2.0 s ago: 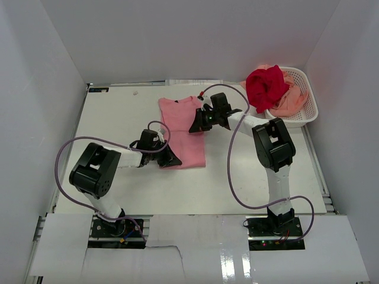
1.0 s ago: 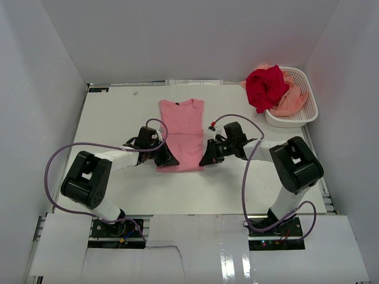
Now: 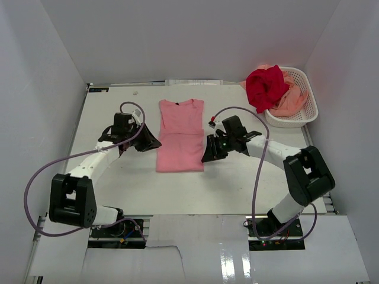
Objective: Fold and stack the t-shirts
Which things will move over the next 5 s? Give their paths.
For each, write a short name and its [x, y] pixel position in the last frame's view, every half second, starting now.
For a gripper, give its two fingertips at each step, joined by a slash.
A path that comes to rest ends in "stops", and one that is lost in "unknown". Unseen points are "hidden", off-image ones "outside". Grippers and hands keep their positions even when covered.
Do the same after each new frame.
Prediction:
robot's left gripper: [159, 146]/[161, 144] [148, 171]/[160, 160] [151, 176]/[160, 163] [152, 174]/[160, 161] [153, 173]/[160, 160] stops
robot's right gripper: [202, 161]/[204, 160] [203, 179]/[213, 181] [197, 172]/[205, 176] [190, 165]/[199, 170] [193, 164]/[203, 168] [193, 162]/[202, 166] [194, 162]/[204, 166] [193, 163]/[202, 166] [195, 166]/[204, 170] [198, 170]/[200, 171] [200, 171]/[200, 171]

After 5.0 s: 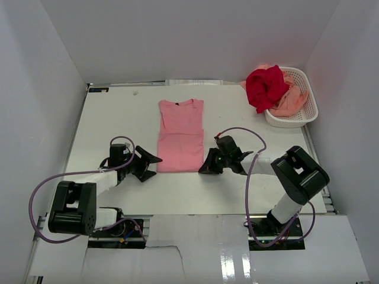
pink t-shirt: [181, 136] [181, 136] [181, 136] [183, 145] [184, 150] [184, 148] [183, 142] [183, 137] [182, 133] [181, 131] [181, 129]
robot's left gripper: [155, 173]/[161, 161] [157, 172]/[161, 163] [159, 171]/[159, 171] [161, 175]/[161, 175] [162, 189]/[162, 189] [163, 171]/[163, 171] [162, 155]/[162, 155] [162, 131]/[162, 131] [162, 122]/[162, 122] [160, 115]/[160, 115] [160, 108]/[160, 108]
robot's right gripper: [200, 171]/[200, 171] [200, 171]/[200, 171] [200, 171]/[200, 171] [205, 176]/[205, 176] [207, 188]/[207, 188] [202, 177]/[202, 177] [202, 158]/[202, 158] [199, 141]/[199, 141] [199, 131]/[199, 131] [198, 126]/[198, 126] [198, 118]/[198, 118]

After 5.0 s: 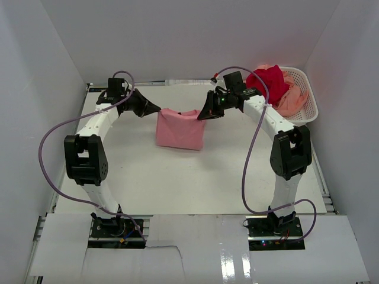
pink t-shirt: [181, 130] [181, 124] [181, 121] stops
robot's left gripper: [160, 109]/[160, 109] [161, 100]/[161, 100] [162, 96]/[162, 96] [163, 94]/[163, 94] [164, 92]/[164, 91] [159, 89]/[162, 82] [167, 105]/[169, 100] [184, 126]/[186, 120] [184, 127]/[186, 122] [161, 98]/[166, 91] [158, 121]/[165, 115]
robot's right gripper: [198, 118]/[198, 118] [199, 111]/[199, 111] [201, 108]/[201, 108] [202, 104]/[202, 104] [203, 96]/[206, 98] [205, 97]/[211, 100] [196, 109]/[196, 109] [192, 127]/[192, 127] [194, 132]/[194, 132] stops

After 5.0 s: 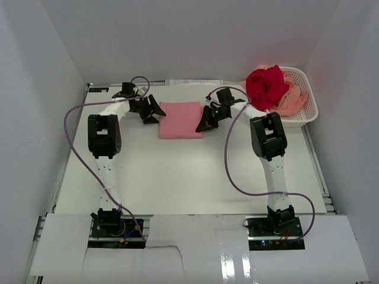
pink t-shirt: [181, 120] [182, 121] [183, 121] [178, 120] [151, 112] [129, 105] [117, 103] stops
robot's left gripper: [158, 122]/[165, 115] [159, 118]/[167, 112] [166, 117]/[168, 115] [169, 117]/[169, 117] [140, 110]/[140, 110] [113, 102]/[113, 102] [87, 92]/[103, 90] [105, 65]/[108, 65] [121, 101]/[123, 100] [124, 109]/[125, 108] [120, 110]/[122, 109]
robot's right gripper: [196, 131]/[196, 131] [197, 133]/[197, 133] [197, 134]/[197, 134] [194, 121]/[199, 123] [199, 125]/[204, 126] [203, 132]/[208, 132] [206, 145]/[210, 146] [206, 148]/[210, 149] [206, 150]/[210, 150] stops

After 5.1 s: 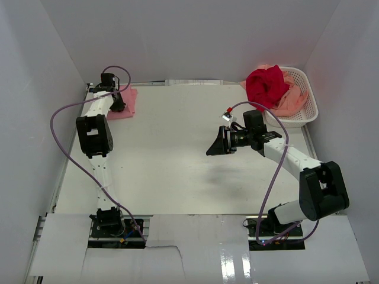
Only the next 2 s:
robot's left gripper: [119, 110]/[121, 109] [109, 109]/[115, 108] [111, 104]/[118, 102] [123, 93]/[134, 89] [125, 118]/[140, 115]
robot's right gripper: [206, 153]/[210, 153] [206, 153]/[210, 153] [206, 153]/[210, 153] [206, 153]/[210, 153] [213, 143]/[225, 140]

